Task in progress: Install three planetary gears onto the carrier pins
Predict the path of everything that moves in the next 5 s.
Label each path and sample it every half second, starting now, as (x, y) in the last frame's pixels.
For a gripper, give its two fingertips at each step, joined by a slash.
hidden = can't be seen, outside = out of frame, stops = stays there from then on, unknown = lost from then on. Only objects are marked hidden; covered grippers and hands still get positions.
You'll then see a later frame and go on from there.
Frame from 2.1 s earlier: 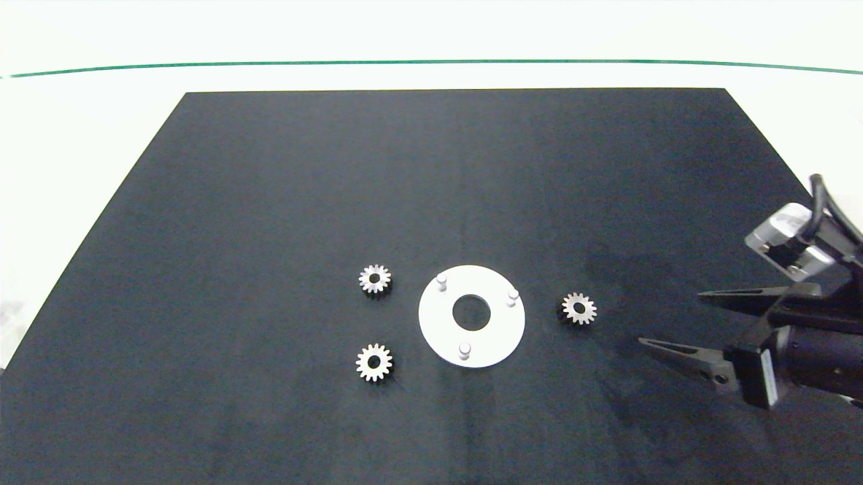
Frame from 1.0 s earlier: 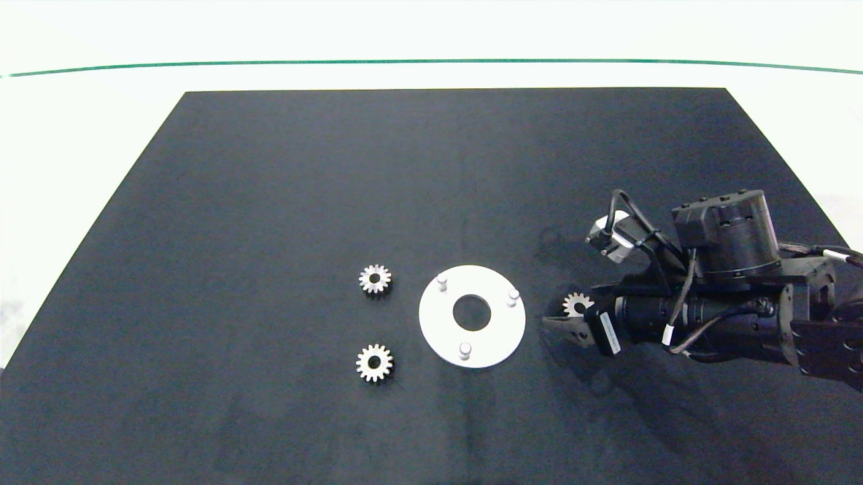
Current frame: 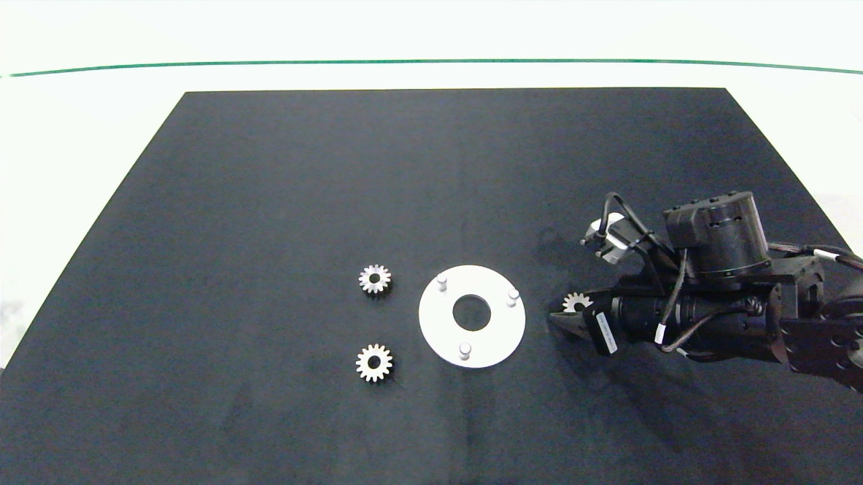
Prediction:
robot's right gripper: (557, 312)/(586, 293) (559, 310)/(580, 297) (562, 308)/(575, 300) (567, 306)/(573, 302) (567, 289)/(573, 285) (558, 270)/(565, 265) (574, 298)/(581, 293) (560, 328)/(617, 283) (564, 333)/(620, 290) (554, 328)/(607, 291) (545, 326)/(589, 296)

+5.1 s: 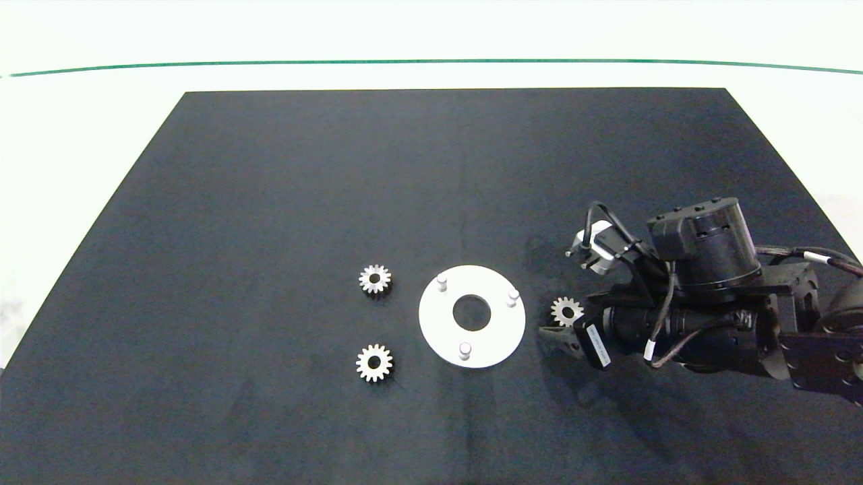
small silver gear: (566, 314) (566, 314) (566, 313) (565, 313) (565, 313) (565, 313) (566, 302) (551, 293) (529, 285) (517, 284) (512, 287)
robot's right gripper: (546, 326)/(588, 297) (549, 322)/(583, 299) (546, 315)/(572, 298) (548, 314)/(565, 302) (552, 312)/(562, 306) (556, 309)/(558, 308) (558, 299)/(558, 299) (547, 268)/(547, 268) (521, 272)/(521, 272) (509, 275)/(509, 275) (506, 281)/(506, 281)

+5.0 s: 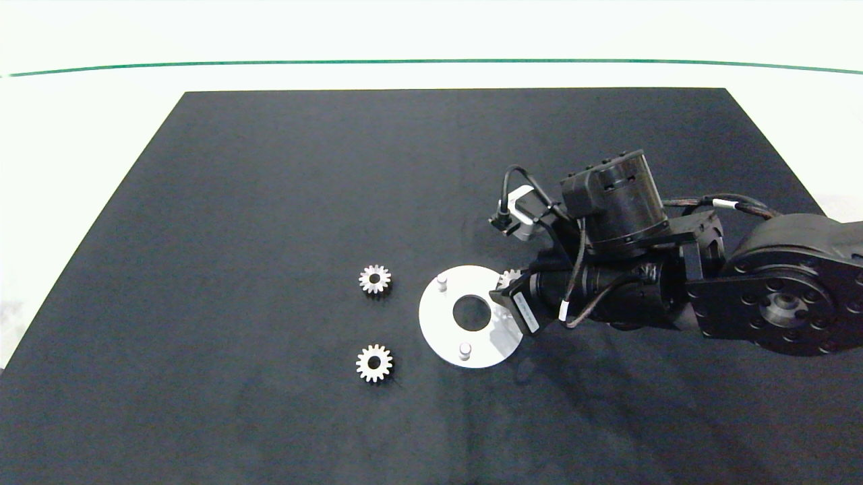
robot's left gripper: outside outside outside outside outside (68, 372)/(164, 424) (206, 375)/(272, 437) (255, 350)/(316, 407) (293, 342)/(352, 400) (317, 340)/(374, 397) (321, 342)/(377, 398)
robot's right gripper: (506, 281)/(506, 281) (508, 284)/(508, 284) (483, 312)/(536, 270) (485, 309)/(538, 268) (543, 300)/(610, 250) (851, 355)/outside outside outside outside outside outside

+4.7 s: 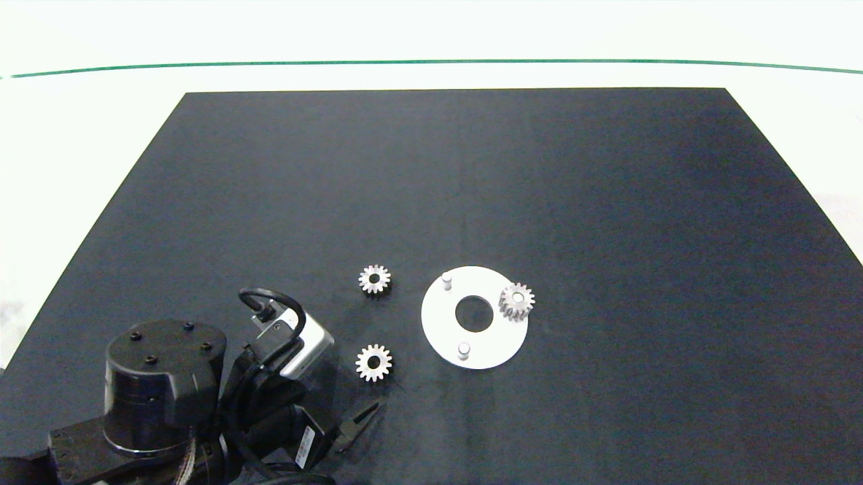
small silver gear: (374, 362) (374, 362) (374, 362) (374, 362) (374, 362) (370, 357) (368, 356) stops
robot's left gripper: (318, 342)/(375, 399) (326, 340)/(382, 395) (341, 345)/(389, 392) (344, 348)/(383, 386) (349, 351)/(380, 380) (353, 354)/(375, 375) (357, 358)/(371, 371) (358, 355)/(364, 360) (360, 354)/(360, 354) (332, 328)/(390, 380) (328, 318)/(389, 369)

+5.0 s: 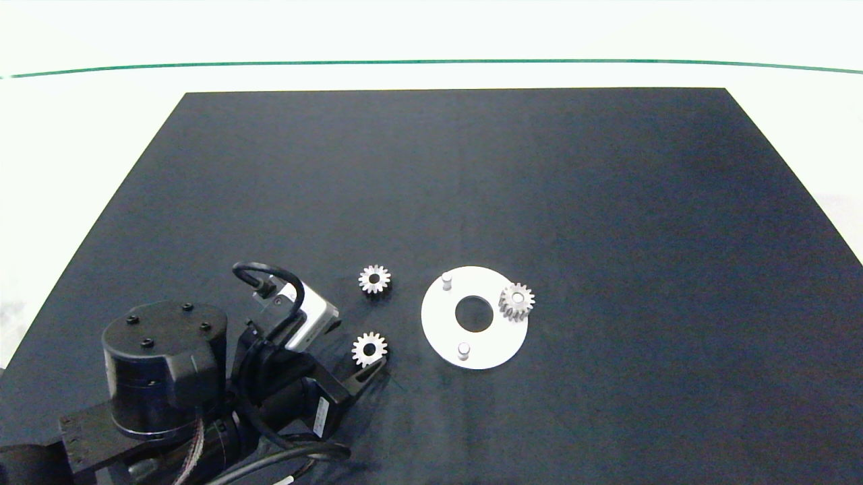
small silver gear: (369, 350) (369, 350) (369, 350) (369, 350) (369, 350) (367, 349) (365, 348) (365, 348) (368, 351) (376, 356) (405, 365)
robot's left gripper: (328, 318)/(389, 369) (335, 323)/(393, 373) (338, 331)/(389, 375) (343, 335)/(385, 370) (349, 337)/(383, 364) (354, 340)/(378, 360) (358, 345)/(373, 357) (361, 349)/(368, 355) (361, 342)/(367, 346) (376, 337)/(382, 341) (395, 357)/(401, 362)

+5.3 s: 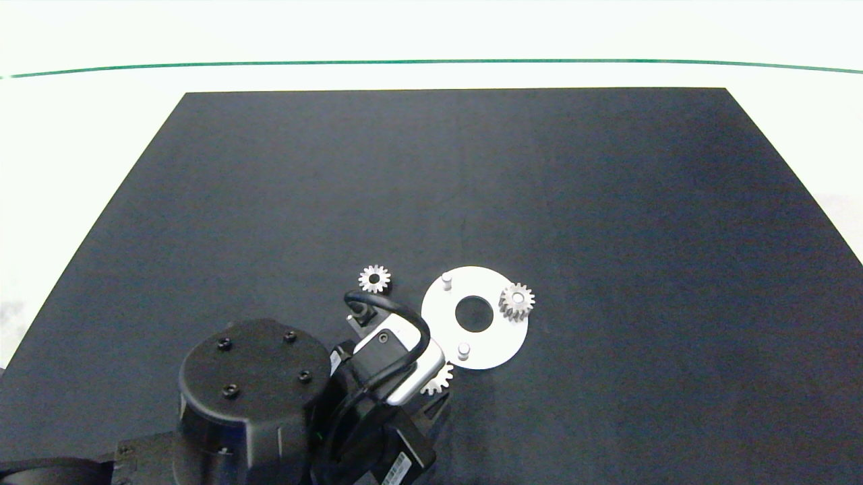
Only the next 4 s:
small silver gear: (431, 373) (467, 353) (475, 353) (470, 350) (466, 351) (463, 349) stops
robot's left gripper: (425, 368)/(431, 375) (460, 346)/(466, 353) (471, 346)/(477, 352) (464, 341)/(469, 347) (459, 343)/(464, 349) (460, 344)/(465, 349) (443, 329)/(469, 357) (428, 312)/(485, 375) (398, 281)/(458, 345)

